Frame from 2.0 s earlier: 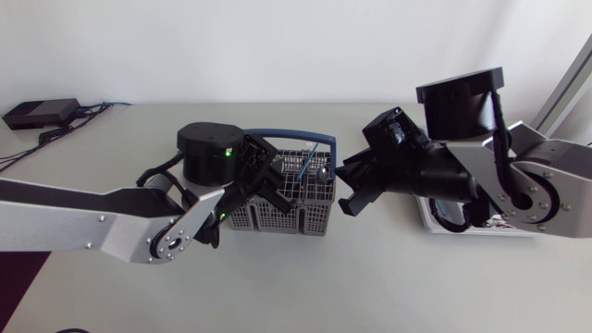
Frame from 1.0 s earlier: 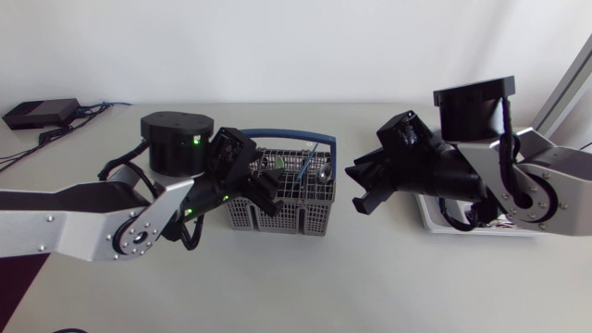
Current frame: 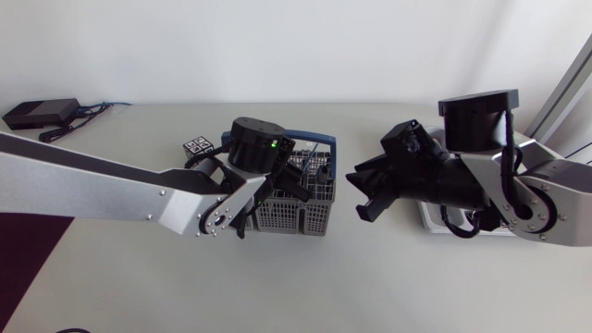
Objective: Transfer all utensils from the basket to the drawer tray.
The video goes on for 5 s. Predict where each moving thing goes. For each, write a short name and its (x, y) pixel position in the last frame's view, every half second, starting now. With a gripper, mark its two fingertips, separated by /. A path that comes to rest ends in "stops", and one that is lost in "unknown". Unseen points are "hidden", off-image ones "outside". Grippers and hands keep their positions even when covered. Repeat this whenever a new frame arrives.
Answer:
robot's left gripper: (279, 151)/(295, 160) (278, 153)/(294, 162) (274, 144)/(292, 154) (280, 132)/(299, 142) (273, 97)/(296, 109) (249, 128)/(265, 141) (231, 167)/(243, 196) (239, 180)/(247, 209) (245, 176)/(250, 196) (249, 179)/(252, 191) (251, 182)/(252, 183)
robot's right gripper: (346, 179)/(356, 170) (346, 182)/(356, 173) (346, 183)/(356, 174) (347, 183)/(356, 174) (347, 184)/(357, 175) (347, 186)/(358, 176) (347, 193)/(359, 181) stops

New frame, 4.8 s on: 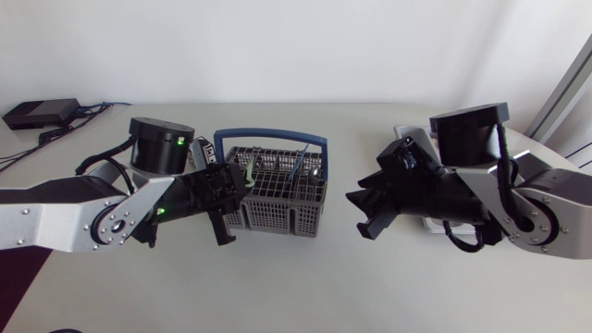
light green plastic spoon: (250, 171) (252, 165) (277, 194) (303, 223) (325, 234) (331, 243) (377, 233) (463, 206) (504, 202) (503, 216) (506, 219)
robot's left gripper: (251, 182)/(252, 188) (252, 174)/(252, 175) (254, 190)/(254, 191) (296, 236)/(296, 237) (318, 247)/(318, 248) (322, 246)/(322, 247) (320, 129)/(334, 160) (309, 143)/(324, 167) (300, 141)/(316, 164) (283, 151)/(298, 170) (286, 151)/(303, 167)
robot's right gripper: (346, 199)/(359, 186) (348, 197)/(362, 184) (349, 200)/(364, 183) (327, 249)/(337, 217) (319, 249)/(325, 226) (319, 243)/(319, 241) (360, 240)/(360, 240) (460, 213)/(460, 213) (498, 204)/(498, 204) (503, 220)/(507, 210) (517, 203)/(535, 174)

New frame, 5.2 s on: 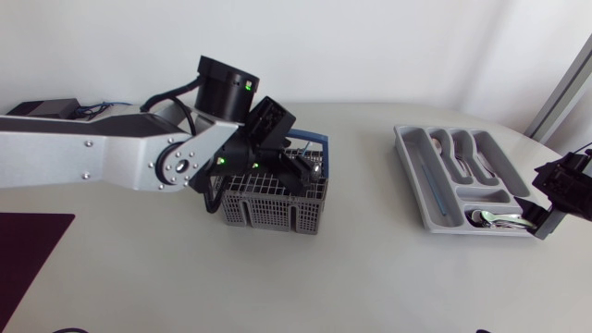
blue chopstick: (295, 168) (295, 168) hidden hidden (294, 151) (301, 138) (308, 129) (312, 137) (314, 149) (369, 159) (438, 168)
robot's left gripper: (295, 145)/(313, 162) (298, 147)/(316, 163) (304, 142)/(323, 158) (301, 145)/(321, 162) (294, 106)/(319, 124) (290, 92)/(317, 100) (297, 84)/(322, 83) (304, 96)/(328, 94) (305, 98)/(329, 96) (277, 37)/(303, 30) (218, 59)/(242, 64)
robot's right gripper: (512, 201)/(534, 173) (497, 200)/(522, 171) (490, 205)/(514, 177) (481, 208)/(504, 179) (462, 208)/(484, 177) (419, 209)/(437, 178) (341, 177)/(354, 157) (313, 166)/(320, 158) (313, 166)/(313, 165) (357, 186)/(358, 186) (437, 183)/(438, 183)

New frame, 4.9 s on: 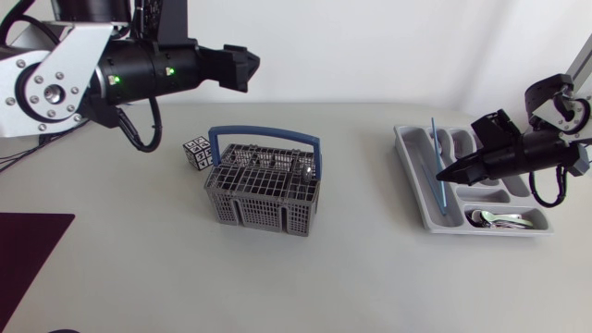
blue chopstick: (439, 164) (432, 184) (428, 196) stops
small metal spoon: (304, 185) (304, 185) (306, 185) (310, 184) (322, 182) (322, 182) (323, 176) (330, 153) (392, 132) (430, 152) (460, 181)
gray cutlery basket with blue handle: (264, 183) (264, 183) (265, 183) (268, 183) (281, 182) stops
robot's left gripper: (229, 53)/(254, 57) (198, 101)/(220, 110) (179, 139)/(199, 149) (187, 175)/(214, 191) (199, 179)/(225, 197) (199, 181)/(224, 199) (197, 178)/(223, 196) stops
robot's right gripper: (436, 179)/(436, 179) (434, 195)/(440, 194) (393, 175)/(407, 169) (327, 187)/(342, 177) (319, 178)/(334, 171) (320, 176)/(323, 175) (318, 170)/(318, 170) (329, 148)/(330, 148) (386, 117)/(386, 117) (478, 170)/(478, 170) (512, 202)/(513, 202)

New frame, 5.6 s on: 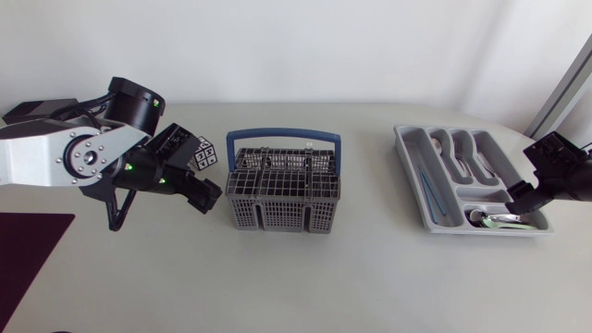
robot's left gripper: (194, 173)/(223, 194) (187, 169)/(217, 188) (194, 182)/(212, 194) (207, 186)/(220, 195) (213, 188)/(226, 197) (189, 173)/(211, 185) (178, 162)/(210, 178) (163, 164)/(199, 178) (116, 139)/(161, 155) (84, 139)/(136, 158) (71, 173)/(125, 185)
robot's right gripper: (506, 194)/(534, 177) (421, 183)/(448, 160) (351, 197)/(355, 192) (333, 192)/(333, 192) (338, 190)/(338, 190) (348, 192)/(352, 188) (341, 198)/(367, 175) (359, 193)/(390, 171) (416, 176)/(459, 156) (468, 178)/(527, 163) (470, 194)/(528, 186)

